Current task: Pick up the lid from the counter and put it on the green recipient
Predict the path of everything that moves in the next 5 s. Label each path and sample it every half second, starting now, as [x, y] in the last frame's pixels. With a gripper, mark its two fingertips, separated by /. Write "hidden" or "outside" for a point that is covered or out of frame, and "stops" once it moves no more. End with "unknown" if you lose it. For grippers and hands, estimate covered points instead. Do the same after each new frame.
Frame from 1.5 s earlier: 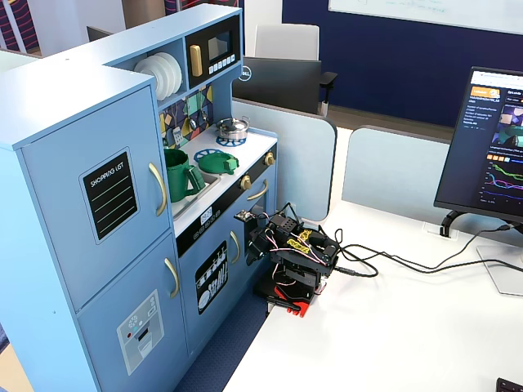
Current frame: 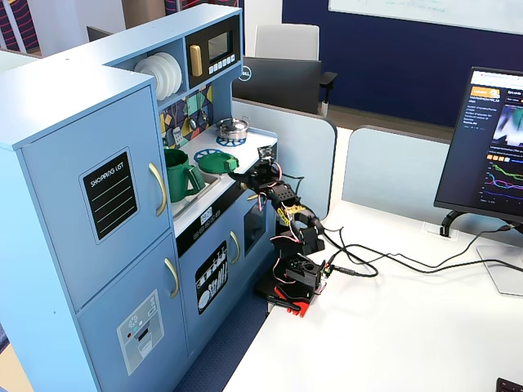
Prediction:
green lid: [218, 163] [218, 163] [218, 163] [204, 151] [186, 138] [169, 143] [171, 151] [173, 155] stops
black robot gripper: [228, 174]/[235, 171] [219, 168]/[234, 163] [220, 166]/[231, 162] [209, 154]/[219, 150] [194, 139]/[204, 135] [177, 145]/[186, 141] [177, 154]/[186, 148] [175, 157]/[188, 146] [193, 171]/[208, 158] [223, 221]/[231, 211] [243, 259]/[245, 255]

